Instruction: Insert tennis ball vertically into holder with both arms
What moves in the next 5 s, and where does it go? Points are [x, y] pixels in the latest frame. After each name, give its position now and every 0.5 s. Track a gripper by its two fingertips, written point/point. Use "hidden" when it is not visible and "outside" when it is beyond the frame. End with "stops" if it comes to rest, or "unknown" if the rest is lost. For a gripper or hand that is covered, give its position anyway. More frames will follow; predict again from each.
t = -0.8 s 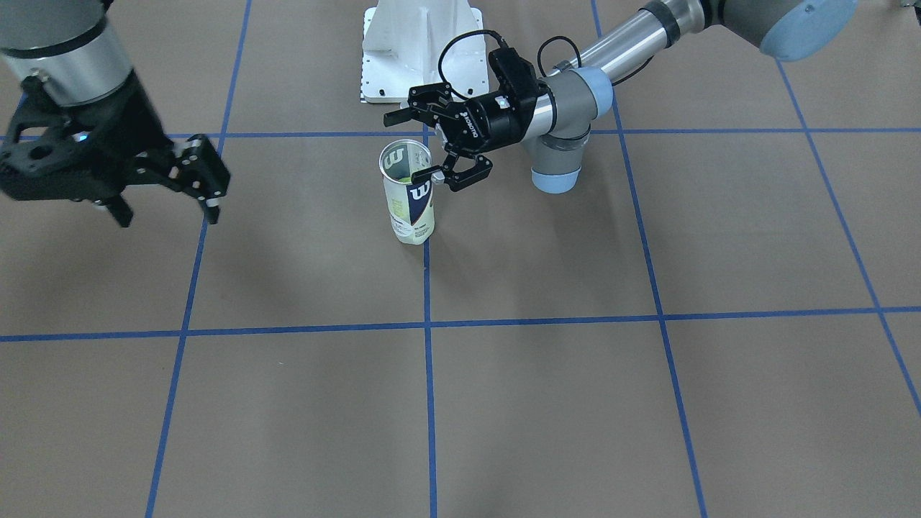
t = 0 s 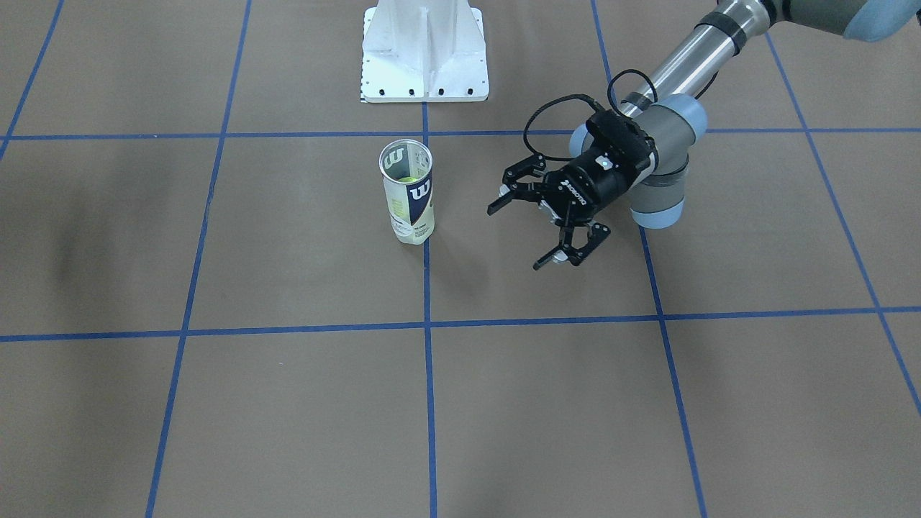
robot's left gripper: [535, 264]/[492, 214] [643, 315]/[592, 272] [807, 367]/[743, 327] outside/[865, 340] outside outside outside outside outside outside outside

